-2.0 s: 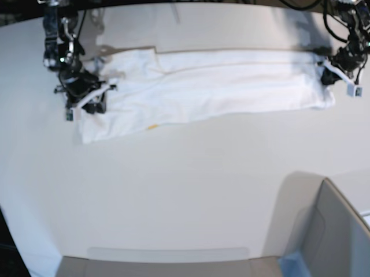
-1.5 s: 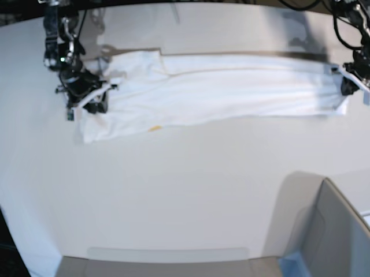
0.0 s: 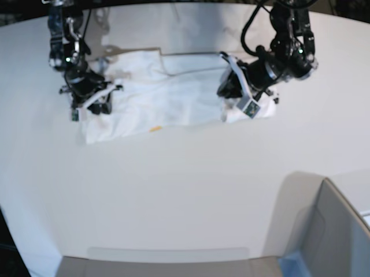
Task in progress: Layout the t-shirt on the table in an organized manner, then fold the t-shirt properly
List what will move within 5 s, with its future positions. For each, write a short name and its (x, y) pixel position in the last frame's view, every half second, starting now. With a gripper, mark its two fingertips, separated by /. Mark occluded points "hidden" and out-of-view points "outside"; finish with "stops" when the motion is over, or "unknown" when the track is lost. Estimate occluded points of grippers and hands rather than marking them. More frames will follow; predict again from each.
robot's left gripper: (219, 90)/(218, 89) (198, 90)/(197, 88) (188, 85)/(187, 84) (179, 93)/(173, 87) (218, 102)/(217, 102) (191, 89)/(191, 89) (204, 101)/(204, 100) (233, 96)/(232, 96) (231, 95)/(231, 95) stops
robot's right gripper: (106, 111)/(97, 111) (106, 111)/(97, 111) (106, 111)/(97, 111) (106, 111)/(97, 110) (106, 111)/(98, 111) (107, 112)/(98, 111) (108, 113)/(99, 112) (106, 134)/(92, 131) (81, 116)/(70, 110) (78, 113)/(68, 106) (106, 112)/(96, 107)

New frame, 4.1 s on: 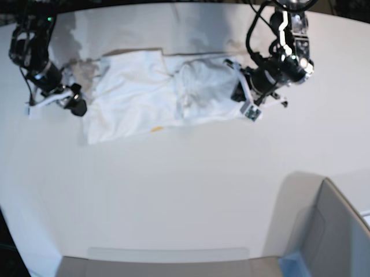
white t-shirt: (167, 91) (167, 91) (168, 91) (142, 101) (145, 109) (160, 112) (174, 109) (179, 107) (182, 105) stops
robot's left gripper: (231, 95)/(230, 95) (229, 94)/(229, 94) (229, 95)/(229, 94) (229, 94)/(229, 93) (230, 87)/(230, 86) (239, 81)/(238, 80) (264, 83)/(263, 83) (265, 80)/(265, 79) (265, 80)/(265, 79) (288, 78)/(288, 78) (222, 87)/(222, 86)
robot's right gripper: (80, 114)/(70, 107) (79, 114)/(70, 107) (107, 112)/(97, 107) (86, 119)/(84, 119) (86, 137)/(84, 137) (140, 137)/(138, 137) (177, 130)/(175, 131) (194, 115)/(192, 116) (224, 95)/(210, 105) (241, 92)/(227, 104) (148, 126)/(133, 130)

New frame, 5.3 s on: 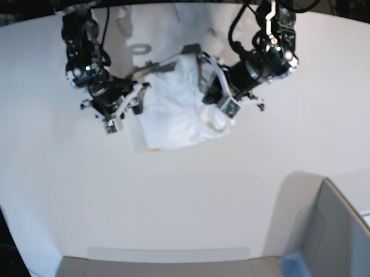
white t-shirt: (181, 104) (184, 106) (184, 105) (187, 107) (187, 108) (184, 118) (181, 125) (178, 125) (182, 120) stops
robot's left gripper: (206, 98)/(205, 98) (161, 87)/(161, 87) (188, 76)/(187, 75) (224, 104)/(223, 103) (203, 118)/(202, 117) (214, 129)/(214, 128) (178, 79)/(178, 79) (183, 83)/(183, 83) (182, 94)/(182, 93) (213, 123)/(201, 118) (209, 115)/(197, 109)
robot's right gripper: (135, 113)/(121, 116) (138, 114)/(124, 117) (138, 115)/(123, 117) (143, 126)/(127, 129) (163, 135)/(149, 140) (158, 133)/(154, 135) (145, 162)/(143, 163) (148, 143)/(143, 144) (149, 148)/(136, 152) (104, 127)/(92, 127) (105, 121)/(92, 121)

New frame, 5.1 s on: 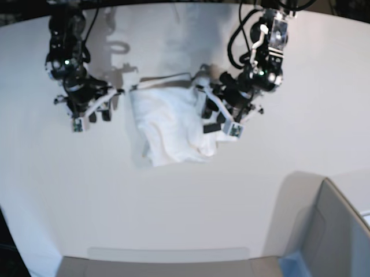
white t-shirt: (183, 119) (184, 120) (185, 120) (187, 121) (193, 121) (202, 118) (203, 119) (204, 118) (204, 118) (206, 118) (209, 118)
robot's left gripper: (211, 117)/(199, 112) (219, 120)/(206, 115) (207, 113)/(195, 108) (205, 115)/(203, 115) (230, 122)/(229, 121) (234, 103)/(233, 102) (249, 125)/(246, 124) (244, 120)/(241, 120) (210, 106)/(209, 105) (199, 87)/(199, 87) (226, 98)/(226, 97)
robot's right gripper: (105, 120)/(92, 121) (105, 120)/(92, 120) (105, 120)/(93, 120) (105, 120)/(92, 120) (105, 121)/(92, 121) (105, 122)/(92, 122) (116, 128)/(102, 130) (137, 125)/(132, 126) (155, 156)/(151, 158) (160, 156)/(160, 157) (167, 123)/(167, 123)

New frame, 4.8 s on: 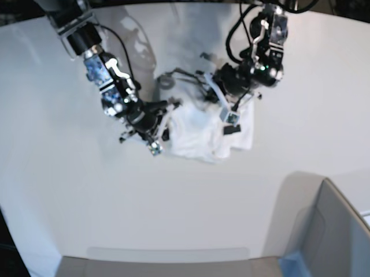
white t-shirt: (208, 118) (213, 119) (218, 121) (224, 122) (255, 130) (280, 136) stops
robot's left gripper: (209, 90)/(209, 90) (248, 122)/(248, 122) (266, 147)/(265, 147) (190, 105)/(189, 105) (239, 114)/(238, 114) (283, 137)/(283, 137) (289, 76)/(289, 76) (305, 38)/(304, 38) (297, 0)/(296, 0) outside outside
robot's right gripper: (163, 139)/(163, 139) (184, 93)/(184, 93) (181, 120)/(180, 120) (107, 132)/(107, 132) (100, 111)/(100, 111) (118, 110)/(118, 111) (117, 64)/(117, 64) (120, 19)/(119, 19) outside outside outside

